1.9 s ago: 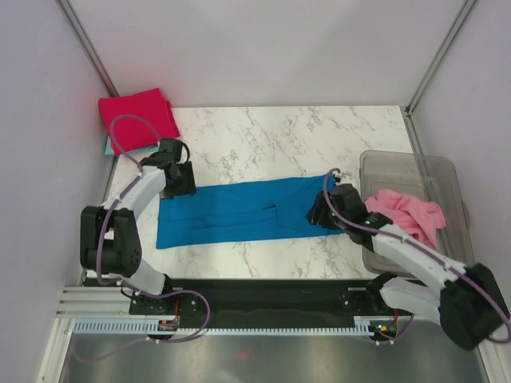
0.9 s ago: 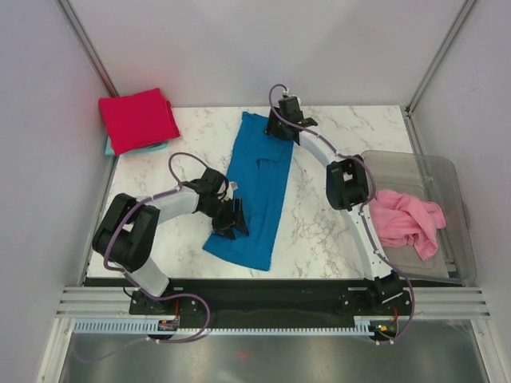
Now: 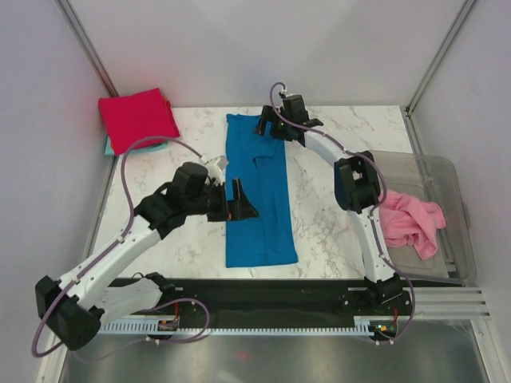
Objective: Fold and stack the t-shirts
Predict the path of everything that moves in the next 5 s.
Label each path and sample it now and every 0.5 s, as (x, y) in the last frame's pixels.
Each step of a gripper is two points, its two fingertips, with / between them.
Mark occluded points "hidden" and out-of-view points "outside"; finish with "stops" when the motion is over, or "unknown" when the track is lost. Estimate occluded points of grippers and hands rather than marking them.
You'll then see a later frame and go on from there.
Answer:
blue t-shirt: (259, 191) (259, 191) (259, 191) (259, 191) (259, 191) (258, 190) (257, 178) (256, 167) stops
robot's left gripper: (237, 216)/(258, 214) (218, 254)/(235, 250) (218, 262)/(233, 257) (217, 266)/(230, 261) (225, 263)/(230, 261) (231, 259)/(231, 259) (229, 222)/(229, 222) (223, 186)/(223, 186) (227, 176)/(227, 176) (223, 166)/(230, 163) (213, 162)/(226, 158)
robot's right gripper: (255, 132)/(274, 135) (292, 219)/(307, 222) (294, 255)/(302, 258) (292, 258)/(294, 258) (293, 258)/(294, 258) (295, 259)/(295, 259) (288, 218)/(288, 218) (285, 179)/(285, 179) (287, 172)/(287, 172) (280, 160)/(292, 163) (287, 155)/(302, 159)

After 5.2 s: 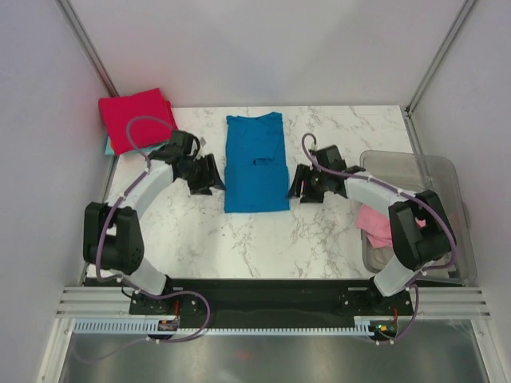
blue t-shirt: (256, 164) (256, 164) (256, 164) (256, 164) (256, 167) (256, 180) (254, 199) (254, 199) (256, 199) (251, 183) (251, 182)
robot's left gripper: (212, 193)/(224, 188) (214, 210)/(225, 206) (216, 215)/(227, 210) (224, 213)/(232, 209) (228, 210)/(228, 210) (229, 220)/(229, 220) (223, 232)/(223, 232) (225, 214)/(225, 214) (224, 191)/(224, 191) (218, 158)/(224, 151) (204, 174)/(221, 163)
robot's right gripper: (287, 197)/(300, 201) (283, 207)/(294, 211) (285, 210)/(285, 210) (283, 210)/(283, 210) (283, 210)/(283, 210) (292, 217)/(292, 217) (297, 230)/(297, 230) (293, 207)/(293, 207) (290, 180)/(290, 180) (270, 140)/(284, 145) (289, 163)/(306, 169)

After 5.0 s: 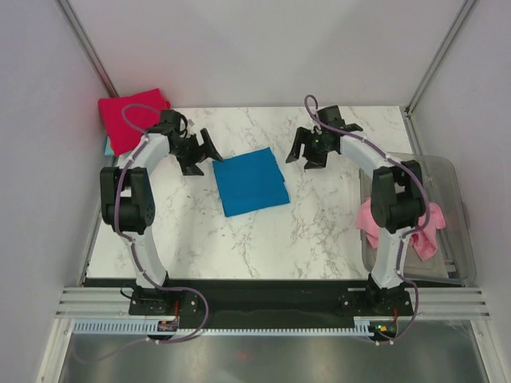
blue t-shirt: (251, 182) (251, 182) (244, 170) (196, 144) (183, 131) (164, 117) (162, 110) (155, 104) (147, 117) stops
robot's left gripper: (205, 173)/(222, 161) (219, 184)/(232, 175) (228, 166)/(228, 166) (184, 128)/(184, 128) (174, 115)/(174, 115) (158, 97)/(158, 97) (156, 90)/(156, 90) (143, 82)/(143, 82) (123, 112)/(123, 112) (109, 112)/(127, 104) (100, 119)/(121, 107)
robot's right gripper: (288, 161)/(305, 167) (299, 203)/(315, 209) (287, 231)/(302, 232) (286, 228)/(302, 228) (286, 231)/(301, 230) stops

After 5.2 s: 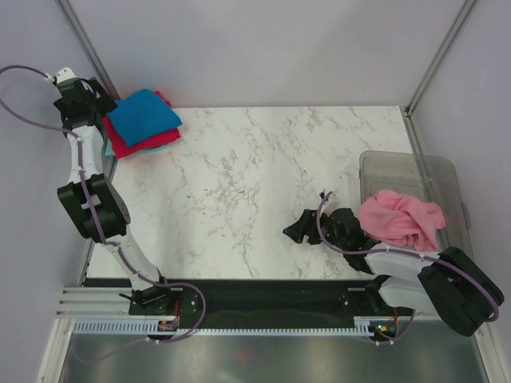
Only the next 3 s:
robot's left gripper: (87, 116)/(108, 102) (118, 153)/(131, 139) (125, 142)/(133, 134) (129, 134)/(129, 134) (107, 133)/(110, 130) (103, 148)/(115, 133) (132, 159)/(144, 144)

